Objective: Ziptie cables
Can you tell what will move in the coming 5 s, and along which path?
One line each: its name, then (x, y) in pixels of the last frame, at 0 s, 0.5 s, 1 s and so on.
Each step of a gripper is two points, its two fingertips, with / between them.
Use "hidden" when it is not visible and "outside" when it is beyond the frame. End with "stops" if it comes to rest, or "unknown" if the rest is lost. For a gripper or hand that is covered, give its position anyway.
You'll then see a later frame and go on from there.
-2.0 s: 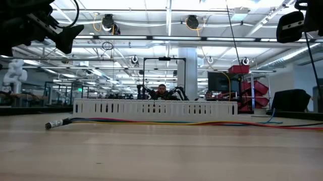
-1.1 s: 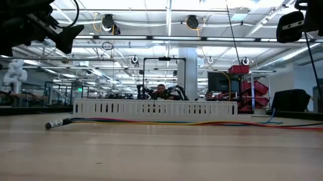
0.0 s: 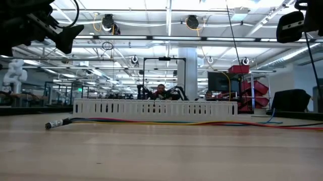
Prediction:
robot's left gripper: (83, 26)/outside (83, 26)/outside (84, 26)/outside (87, 29)/(66, 4) (90, 28)/(74, 6) (91, 43)/(87, 28) (87, 54)/(92, 39) (88, 56)/(93, 40) (83, 60)/(92, 45) (87, 55)/(93, 41) (88, 50)/(93, 38)
robot's right gripper: outside outside outside (310, 9)/(310, 9) (268, 25)/(268, 25) (253, 7)/(253, 7) (224, 41)/(224, 41) (223, 41)/(223, 41) (221, 23)/(221, 23) (219, 31)/(219, 31) (219, 29)/(219, 29)

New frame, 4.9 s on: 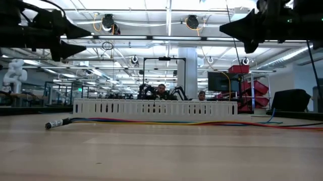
white slotted cable duct: (155, 109) (155, 109) (155, 109) (155, 109) (155, 109) (155, 109) (156, 109) (152, 108) (144, 108) stops
robot's left gripper: (87, 47)/(92, 34) (86, 50)/(93, 42) (83, 52)/(92, 45) (91, 35)/(95, 25) (99, 71)/(99, 59) (88, 87)/(90, 71) (107, 96)/(101, 82) (119, 108)/(121, 101) (80, 82)/(79, 71) (19, 93)/(27, 83) outside
robot's right gripper: (219, 28)/(219, 28) (187, 29)/(187, 29) (172, 19)/(172, 19) (130, 49)/(130, 49) (102, 75)/(103, 75) (134, 102)/(133, 102) (157, 123)/(156, 121) (157, 119)/(157, 118) (126, 87)/(126, 86) (109, 82)/(110, 82) (112, 85)/(113, 84)

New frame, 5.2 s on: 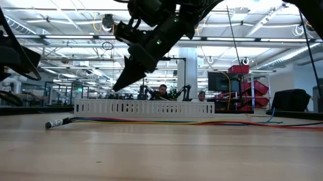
black zip tie: hidden hidden (89, 62) (121, 60) (158, 61) (168, 62) (174, 61) (182, 60) (220, 65) (270, 71) (279, 72)
robot's left gripper: outside outside (90, 79)/(90, 79) (138, 20)/(138, 20) outside outside outside outside outside outside outside
robot's right gripper: (115, 89)/(116, 89) (122, 103)/(124, 102) (143, 64)/(143, 64) (178, 58)/(179, 59) (175, 16)/(175, 23) (172, 14)/(172, 23) (171, 20)/(171, 22) (175, 10)/(175, 10) outside outside outside

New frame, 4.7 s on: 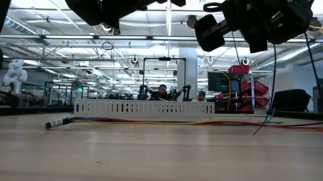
black zip tie: (275, 72) (283, 73) (276, 72) (256, 70) (256, 69) (258, 70) (260, 70) (253, 69) (231, 69) (214, 69) (208, 71)
robot's left gripper: outside outside outside outside outside outside outside outside outside outside (193, 25)/(193, 25)
robot's right gripper: outside outside outside outside outside outside outside outside (211, 10)/(211, 10) (194, 59)/(191, 66) (214, 47)/(217, 48)

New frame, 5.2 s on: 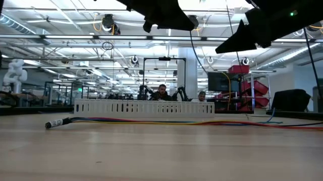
black zip tie: (206, 72) (208, 70) (210, 70) (192, 72) (173, 74) (150, 80) (132, 82) (129, 77) (133, 77) (135, 77) (139, 79)
robot's left gripper: (192, 25)/(193, 25) (192, 22)/(193, 22) (191, 25)/(192, 25) outside outside outside (113, 3)/(113, 3) (112, 3)/(112, 3) (112, 2)/(112, 2) outside (111, 11)/(105, 7)
robot's right gripper: (216, 50)/(219, 49) (192, 51)/(197, 46) (191, 49)/(191, 49) (186, 52)/(186, 52) (162, 34)/(162, 34) (146, 45)/(146, 45) (122, 62)/(122, 62) (128, 36)/(128, 36) (126, 37)/(126, 37) (121, 41)/(121, 41) (127, 51)/(127, 51)

